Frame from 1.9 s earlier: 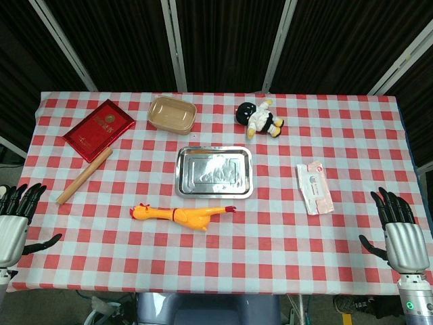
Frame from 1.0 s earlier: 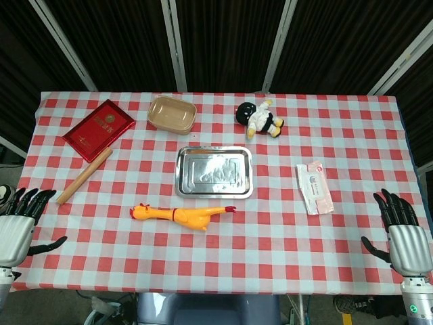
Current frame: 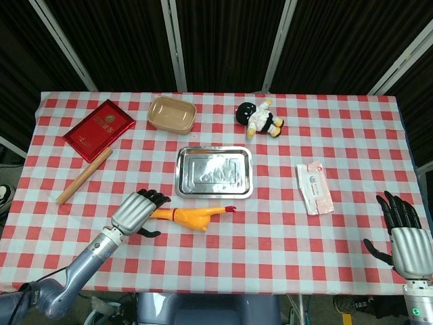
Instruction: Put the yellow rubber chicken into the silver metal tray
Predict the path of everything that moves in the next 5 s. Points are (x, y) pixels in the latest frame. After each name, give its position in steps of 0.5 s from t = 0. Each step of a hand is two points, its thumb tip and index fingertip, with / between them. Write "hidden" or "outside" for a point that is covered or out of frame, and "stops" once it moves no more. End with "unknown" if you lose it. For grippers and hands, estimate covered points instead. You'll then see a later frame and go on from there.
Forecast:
yellow rubber chicken: (184, 216) (184, 216) (184, 216) (184, 215) (188, 214) (201, 202) (219, 191) (241, 199) (257, 208) (261, 211) (260, 213)
left robot hand: (160, 233)/(170, 200) (167, 230)/(174, 202) (173, 227)/(178, 204) (175, 225)/(178, 205) (183, 221)/(185, 204) (194, 209)/(197, 192) (210, 198)/(216, 179) (234, 205)/(239, 186) (253, 216)/(258, 196) (257, 220)/(263, 200) (255, 222)/(261, 202)
right robot hand: (365, 240)/(378, 196) (368, 241)/(381, 197) (371, 242)/(386, 198) (375, 242)/(392, 200) (373, 242)/(390, 199) (359, 242)/(374, 196) (317, 248)/(319, 196) (286, 236)/(284, 184) (279, 233)/(276, 183) (278, 232)/(274, 182) (277, 230)/(273, 198)

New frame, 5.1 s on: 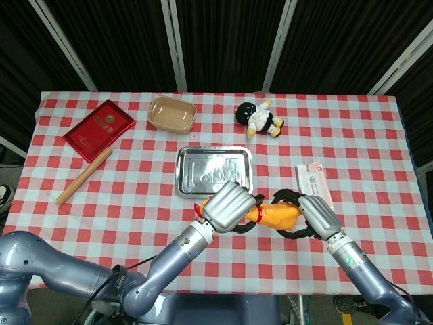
yellow rubber chicken: (259, 213) (259, 215) (260, 215) (261, 215) (260, 214) (262, 216) (262, 216) (261, 217) (259, 215) (247, 209) (214, 186)
left robot hand: (255, 222)/(260, 202) (254, 224)/(259, 204) (254, 225)/(261, 205) (256, 223)/(261, 203) (254, 221)/(260, 202) (256, 225)/(262, 204) (255, 225)/(262, 205) (254, 225)/(261, 205) (253, 223)/(259, 203) (240, 218)/(245, 199) (208, 195)/(210, 178)
right robot hand: (277, 230)/(273, 202) (278, 228)/(274, 203) (280, 227)/(275, 200) (281, 230)/(275, 192) (285, 238)/(279, 186) (283, 232)/(278, 205) (284, 230)/(279, 202) (283, 232)/(279, 204) (289, 236)/(282, 188) (316, 227)/(315, 175) (338, 222)/(346, 170)

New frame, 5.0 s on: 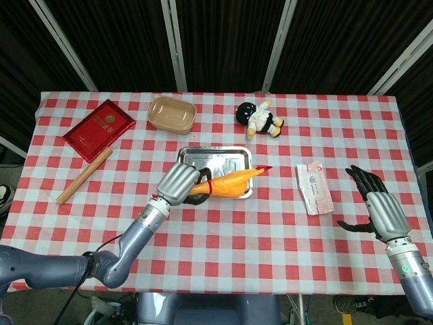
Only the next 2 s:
yellow rubber chicken: (214, 186) (203, 176) (212, 173) (211, 178) (209, 177)
left robot hand: (208, 195)/(210, 178) (198, 186)/(198, 169) (207, 184)/(209, 158) (200, 188)/(206, 146) (194, 188)/(198, 143)
right robot hand: (338, 222)/(346, 170) (339, 222)/(348, 171) (343, 223)/(353, 171) (346, 223)/(358, 171) (349, 222)/(362, 169)

